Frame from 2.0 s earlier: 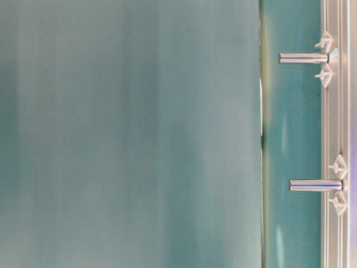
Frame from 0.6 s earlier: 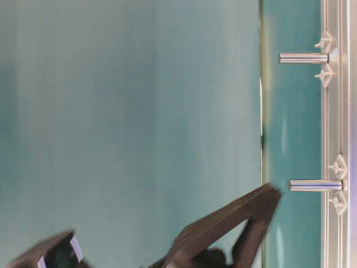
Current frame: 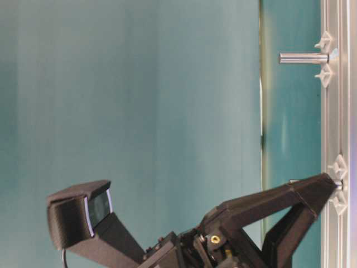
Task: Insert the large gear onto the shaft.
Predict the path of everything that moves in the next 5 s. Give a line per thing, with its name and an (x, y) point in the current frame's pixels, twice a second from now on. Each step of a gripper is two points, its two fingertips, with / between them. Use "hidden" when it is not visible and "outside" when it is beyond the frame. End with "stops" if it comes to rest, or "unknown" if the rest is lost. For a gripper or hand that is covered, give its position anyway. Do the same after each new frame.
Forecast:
robot's left gripper: (313, 178)/(315, 179) outside outside outside outside outside outside outside outside outside outside

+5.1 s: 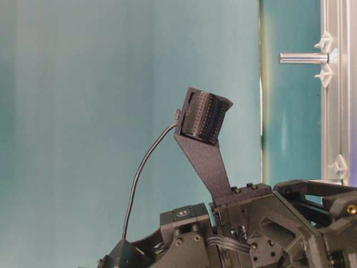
large blue gear: hidden hidden hidden (347, 201) (305, 163) (266, 126) (265, 94) (264, 63) (268, 56) (273, 56) (274, 53)
robot's left gripper: outside outside outside (337, 176)/outside (242, 135)/(264, 147) (202, 116)/(214, 118) (207, 78)/(222, 77) (227, 51)/(245, 45) (244, 45)/(264, 37) (243, 55)/(262, 46) (249, 50)/(269, 39)

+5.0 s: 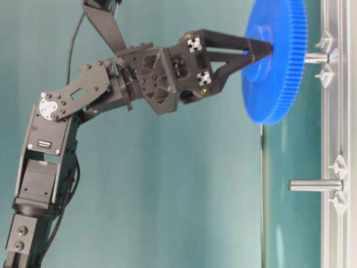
large blue gear: (274, 53) (282, 52) (281, 59) (281, 58) (281, 58) (281, 58) (280, 58) (280, 58) (280, 58) (293, 58) (308, 58)
robot's left gripper: (249, 50)/(269, 39) (257, 52)/(280, 42) (252, 63)/(273, 56) (250, 60)/(270, 53) (248, 55)/(268, 46) (248, 55)/(268, 46) (240, 51)/(263, 39) (238, 53)/(260, 41) (245, 47)/(269, 33) (249, 45)/(273, 27) (232, 51)/(252, 33)

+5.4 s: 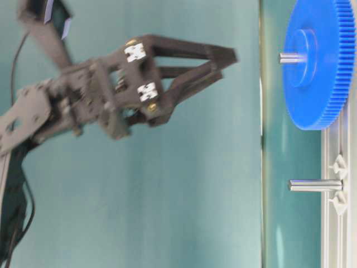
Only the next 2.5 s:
robot's left gripper: (208, 67)/(220, 46) (182, 76)/(187, 57) (176, 67)/(180, 45) (176, 66)/(180, 45) (182, 66)/(187, 44) (184, 66)/(189, 43)

